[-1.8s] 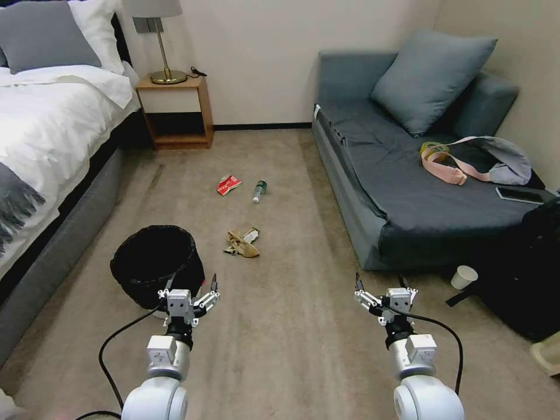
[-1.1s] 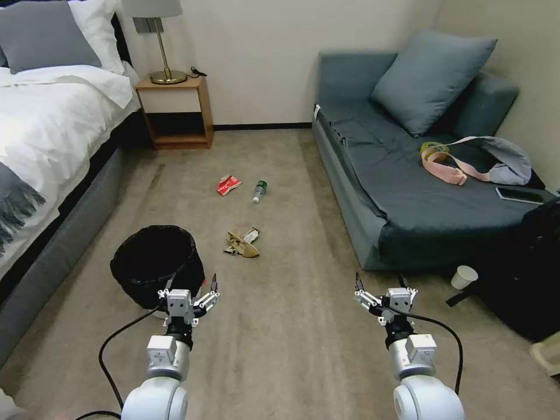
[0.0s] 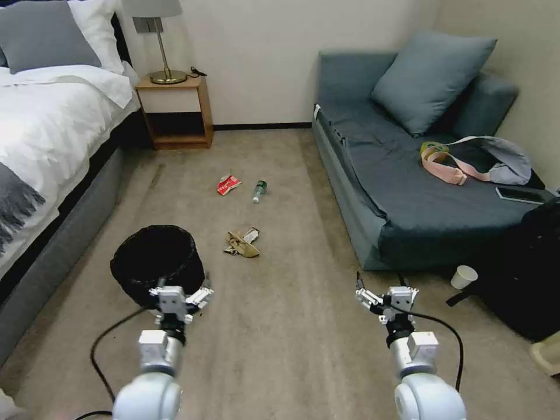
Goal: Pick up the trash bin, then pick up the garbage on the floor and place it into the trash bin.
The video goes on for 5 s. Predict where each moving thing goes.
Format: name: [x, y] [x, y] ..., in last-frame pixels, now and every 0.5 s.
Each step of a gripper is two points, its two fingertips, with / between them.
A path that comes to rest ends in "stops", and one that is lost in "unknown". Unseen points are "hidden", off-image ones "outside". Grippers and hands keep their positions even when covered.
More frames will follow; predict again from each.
trash bin with black liner: [158, 270] [158, 270] [158, 270] [158, 270] [158, 270] [158, 270] [158, 270] [158, 270] [149, 271] [140, 273] [130, 274]
robot's left gripper: [169, 276]/[209, 276] [109, 264]/[153, 255] [84, 255]/[132, 245] [79, 254]/[125, 244] [62, 247]/[102, 236] [97, 262]/[128, 254] [106, 265]/[137, 257] [108, 271]/[138, 264] [111, 274]/[133, 270] [117, 273]/[126, 271] [99, 274]/[102, 274]
robot's right gripper: [399, 274]/[359, 275] [402, 271]/[363, 266] [397, 271]/[359, 267] [399, 272]/[361, 268] [393, 276]/[356, 272] [394, 282]/[357, 278] [389, 281]/[352, 277] [389, 280]/[353, 276] [385, 278]/[350, 272] [382, 279]/[347, 274] [376, 283]/[342, 279]

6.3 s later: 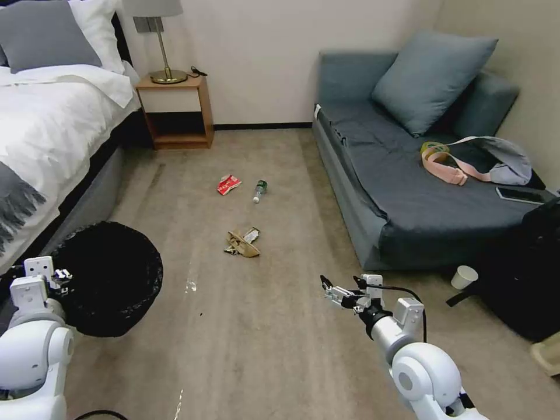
crumpled brown paper: [242, 246] [242, 246] [242, 251] [240, 262] [237, 279] [234, 298] [231, 320] [227, 345] [223, 370] [220, 389] [220, 393]
yellow and silver foil wrapper: [242, 241] [242, 242] [242, 247] [240, 258] [238, 274] [235, 292] [232, 313] [228, 337] [225, 360] [222, 378] [221, 381]
robot's left gripper: [50, 266]/[53, 266] [54, 264]/[56, 264] [54, 265]/[57, 265] [50, 266]/[53, 266] [55, 266]/[57, 266] [57, 266]/[59, 266] [51, 265]/[53, 265] [53, 263]/[55, 263] [53, 264]/[56, 264] [45, 268]/[48, 268] [44, 255]/[46, 254]
robot's right gripper: [355, 279]/[322, 278] [355, 280]/[322, 280] [353, 283]/[321, 282] [347, 286]/[314, 288] [335, 293]/[303, 297] [333, 297]/[301, 302] [324, 302]/[292, 310] [322, 305]/[290, 313] [315, 312]/[283, 322] [300, 316]/[269, 331] [254, 329]/[228, 353]

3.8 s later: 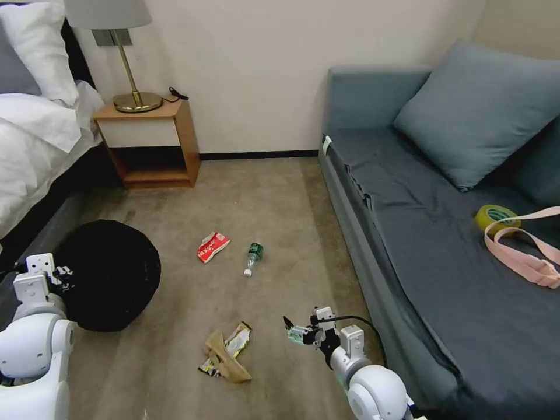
trash bin with black liner: [106, 276] [101, 279] [97, 273] [108, 267] [118, 261] [123, 261] [125, 263] [127, 265] [126, 270] [129, 274] [136, 274]
crumpled brown paper: [224, 359] [220, 387] [220, 393] [220, 393] [220, 393] [220, 393] [221, 392] [223, 393] [224, 362] [223, 302] [182, 254]
yellow and silver foil wrapper: [226, 350] [223, 376] [221, 381] stops
robot's left gripper: [53, 263]/[56, 262] [46, 268]/[49, 267] [41, 261]/[44, 261] [47, 253]/[49, 253] [66, 244]/[68, 244] [71, 246]/[73, 246] [74, 249]/[76, 248] [76, 251]/[78, 251] [75, 254]/[77, 254] [78, 259]/[80, 259] [89, 256]/[91, 256]
robot's right gripper: [318, 309]/[286, 319] [308, 315]/[277, 327] [280, 317]/[252, 337] [223, 341]/[197, 368] [227, 355]/[202, 384] [226, 369]/[203, 401] [235, 374]/[215, 404] [230, 383]/[222, 394] [225, 369]/[225, 369] [231, 302]/[231, 302] [200, 248]/[199, 248]

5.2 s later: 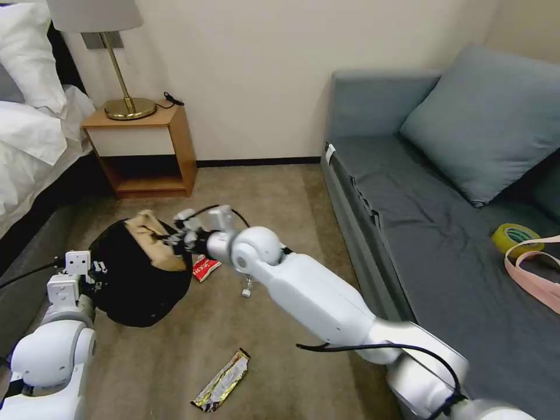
trash bin with black liner: [139, 272] [143, 271] [144, 273] [135, 278] [127, 279] [127, 273] [129, 272] [131, 274] [133, 276] stops
crumpled brown paper: [155, 241] [136, 267] [150, 286] [146, 301] [140, 301] [142, 295] [145, 294] [147, 296] [149, 297] stops
robot's left gripper: [92, 254]/[94, 254] [99, 256]/[100, 255] [100, 257]/[102, 257] [86, 264]/[88, 264] [76, 268]/[78, 267] [76, 262]/[78, 261] [79, 262]/[81, 262] [81, 264]/[83, 263] [84, 264]/[86, 264] stops
robot's right gripper: [166, 239]/[165, 239] [142, 265]/[142, 265] [159, 266]/[150, 271] [211, 262]/[189, 280] [234, 303]/[217, 333] [238, 329]/[233, 364] [234, 342]/[238, 377] [237, 351]/[244, 386] [237, 351]/[243, 386] [237, 347]/[242, 381] [236, 346]/[241, 378]

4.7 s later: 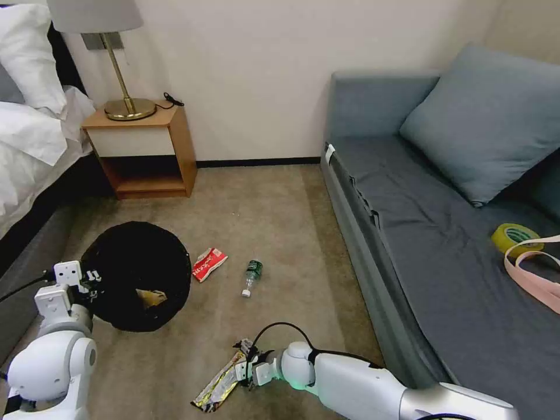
trash bin with black liner: [136, 276] [136, 276] [136, 277] [133, 278] [128, 279] [120, 280] [123, 282] [134, 289] [140, 290] stops
crumpled brown paper: [151, 297] [153, 298] [151, 299] [149, 300] [143, 301] [136, 303] [138, 304] [146, 310] stops
yellow and silver foil wrapper: [221, 381] [217, 381] [215, 378] [217, 375] [221, 360] [242, 330] [271, 315] [297, 318] [310, 324] stops
robot's left gripper: [87, 265]/[89, 264] [88, 266]/[90, 265] [87, 267]/[89, 267] [85, 266]/[87, 266] [78, 271]/[80, 270] [70, 270]/[72, 270] [74, 270]/[76, 270] [88, 277]/[90, 277] [99, 275]/[101, 275] [95, 276]/[97, 276] [92, 277]/[94, 277]
robot's right gripper: [237, 346]/[242, 380] [235, 351]/[239, 376] [238, 364]/[239, 370] [240, 358]/[240, 358] [242, 350]/[242, 350] [256, 320]/[256, 320] [285, 306]/[285, 307] [294, 294]/[294, 295] [297, 287]/[297, 287] [302, 306]/[302, 307] [305, 319]/[304, 335]

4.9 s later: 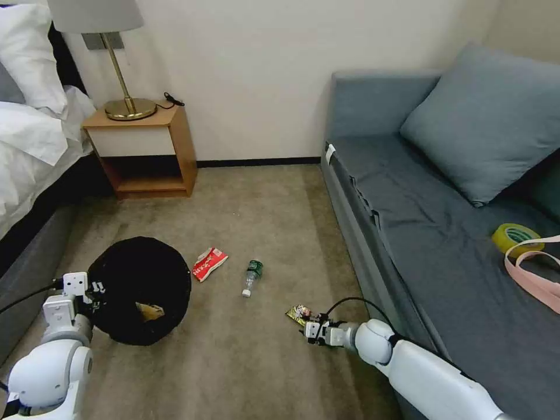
trash bin with black liner: [138, 290] [138, 290] [137, 291] [136, 290] [137, 287] [137, 285] [138, 284] [140, 282] [148, 279] [159, 269] [162, 267]
crumpled brown paper: [150, 311] [149, 311] [148, 312] [148, 311] [148, 308] [148, 306] [149, 305] [151, 304] [159, 300] [170, 290] [172, 287]
yellow and silver foil wrapper: [312, 325] [312, 325] [312, 325] [312, 324] [313, 320] [315, 312] [313, 302] [299, 284] [232, 246] [166, 241] [150, 246]
robot's left gripper: [93, 276]/[95, 276] [89, 279]/[91, 279] [89, 279]/[91, 279] [89, 276]/[91, 276] [90, 273]/[92, 273] [90, 271]/[92, 271] [91, 270]/[93, 270] [94, 269]/[96, 269] [106, 261]/[108, 261] [118, 252]/[119, 252] [120, 251]/[121, 251]
robot's right gripper: [304, 318]/[303, 331] [305, 314]/[303, 342] [313, 306]/[310, 335] [317, 302]/[313, 330] [319, 306]/[316, 326] [319, 315]/[319, 320] [321, 313]/[321, 314] [300, 278]/[300, 278] [222, 244]/[222, 244] [163, 246]/[163, 247] [156, 250]/[152, 255]

